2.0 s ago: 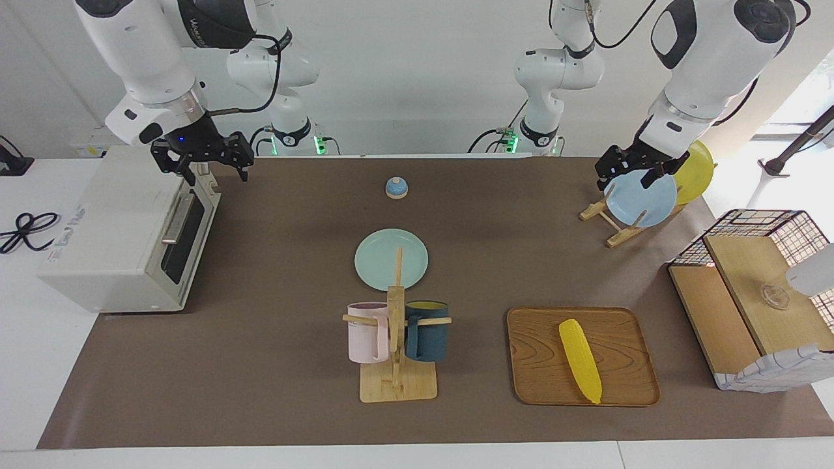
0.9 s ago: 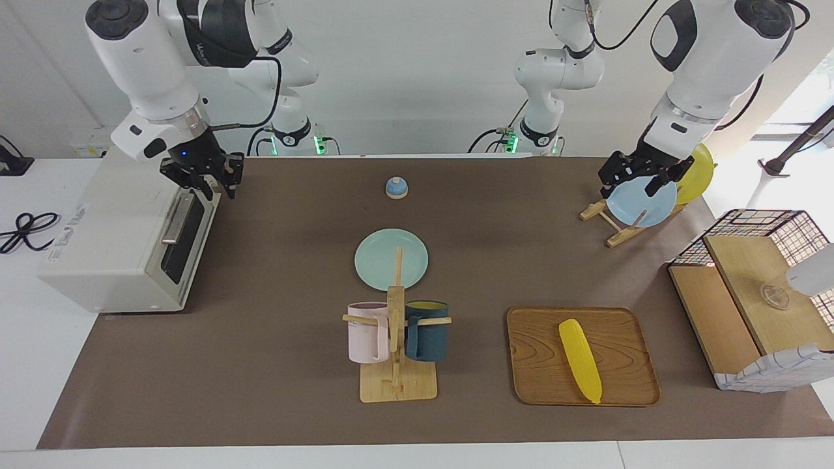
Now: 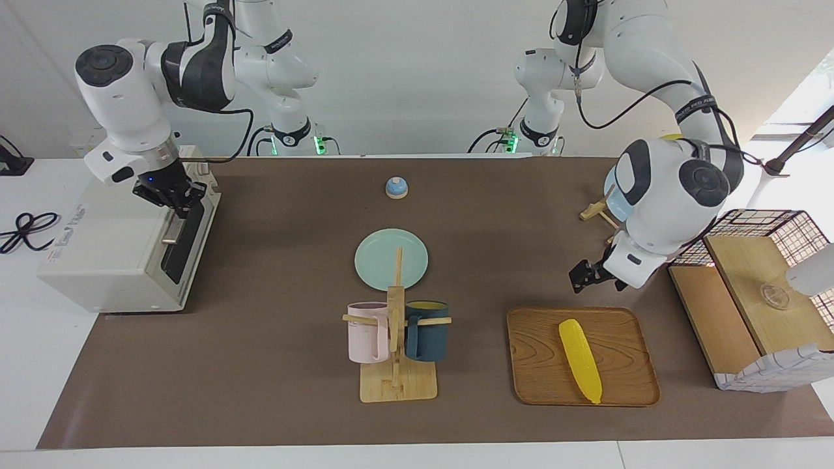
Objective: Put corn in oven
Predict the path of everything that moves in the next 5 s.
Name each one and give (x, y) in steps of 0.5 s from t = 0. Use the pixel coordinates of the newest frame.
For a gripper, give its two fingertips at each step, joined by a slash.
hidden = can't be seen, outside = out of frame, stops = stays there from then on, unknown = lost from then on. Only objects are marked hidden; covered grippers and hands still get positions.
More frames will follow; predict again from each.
yellow corn cob: (581, 361) (581, 361) (581, 361) (581, 361) (579, 361) (569, 337) (523, 296) (460, 272) (405, 256) (400, 259) (397, 259)
oven door with glass window: (190, 240) (190, 240) (190, 240) (193, 240) (203, 241) (215, 246) (225, 252) stops
robot's left gripper: (565, 317)/(604, 315) (561, 342)/(599, 340) (557, 351)/(594, 350) (559, 352)/(596, 352) (567, 354)/(589, 354) (561, 343)/(584, 342) (511, 288)/(534, 287) (431, 258)/(453, 258) (391, 251)/(412, 251) (387, 254)/(407, 256) (383, 253)/(412, 254)
robot's right gripper: (178, 216)/(179, 216) (171, 220)/(172, 220) (172, 221)/(173, 221) (195, 224)/(196, 224) (221, 233)/(221, 233) (246, 248)/(246, 248) (258, 258)/(258, 258) (263, 265)/(263, 265) (264, 266)/(264, 266) (266, 266)/(266, 266) (280, 263)/(281, 263)

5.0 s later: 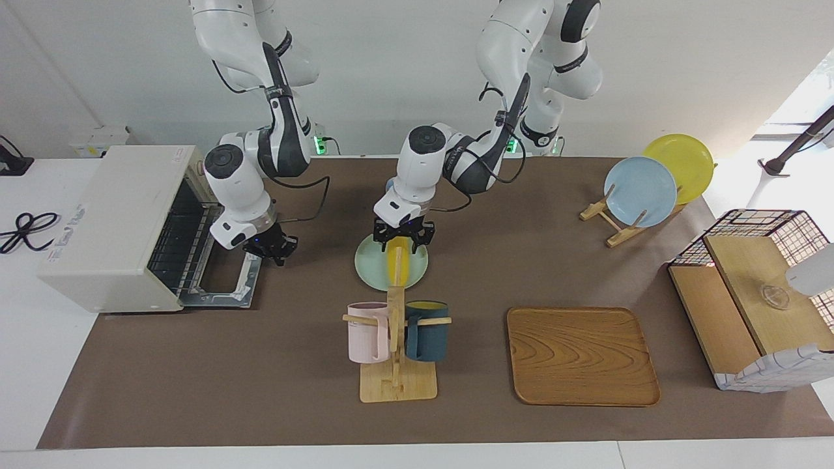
yellow corn cob: (397, 259) (391, 257) (391, 257) (391, 257) (391, 257) (391, 257) (390, 256) (356, 256) (283, 251) (219, 236) (182, 233)
pale green plate: (391, 259) (391, 259) (391, 259) (391, 259) (391, 259) (391, 259) (390, 258) (358, 258) (286, 252) (221, 236) (186, 233)
robot's left gripper: (383, 253)/(412, 254) (402, 254)/(437, 255) (514, 253)/(551, 251) (593, 213)/(634, 213) (600, 178)/(643, 178) (601, 182)/(643, 183) stops
robot's right gripper: (280, 264)/(281, 264) (290, 246)/(295, 246) (314, 239)/(340, 237) (386, 229)/(421, 229) (424, 255)/(443, 256) (421, 258)/(436, 258) (420, 257)/(422, 257) (400, 253)/(401, 254) (323, 253)/(324, 253) (254, 234)/(255, 235) (223, 231)/(225, 231)

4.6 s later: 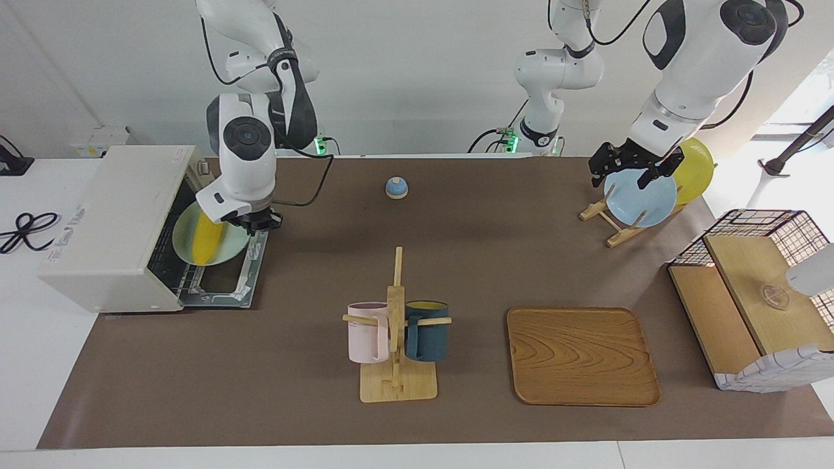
yellow corn cob: (208, 233) (179, 233) (179, 232) (192, 234) (193, 233) (194, 232) (194, 232) (194, 232) (193, 232) (189, 231) (175, 228)
pale green plate: (211, 233) (182, 233) (180, 232) (188, 233) (189, 233) (190, 233) (190, 233) (190, 233) (189, 233) (185, 232) (171, 231)
robot's right gripper: (247, 232)/(248, 232) (220, 233)/(221, 233) (213, 234)/(220, 235) (210, 235)/(217, 236) (218, 234)/(226, 234) (272, 245)/(272, 245) (278, 263)/(279, 263) (268, 263)/(269, 263) (264, 263)/(264, 263) (261, 258)/(261, 258) (223, 234)/(224, 234)

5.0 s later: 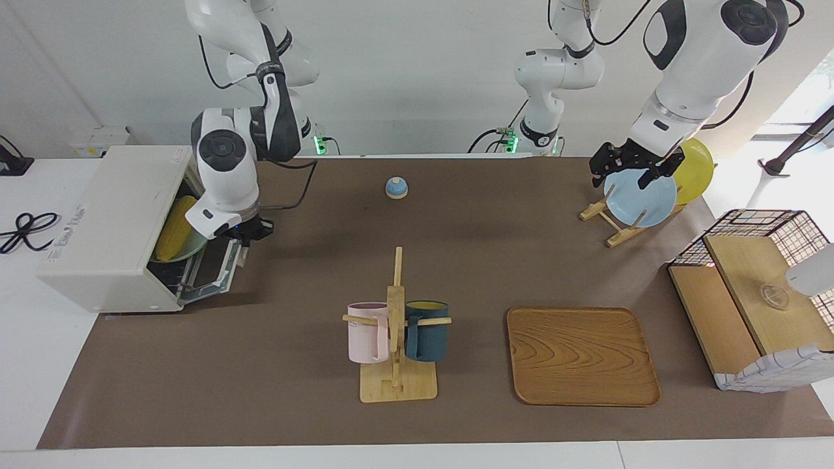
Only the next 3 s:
oven door with glass window: (218, 246) (196, 240) stops
robot's right gripper: (225, 234)/(225, 234) (187, 223)/(187, 223) (182, 216)/(182, 216) (184, 197)/(198, 196) (207, 184)/(246, 180) (199, 187)/(245, 182) (197, 190)/(244, 186)

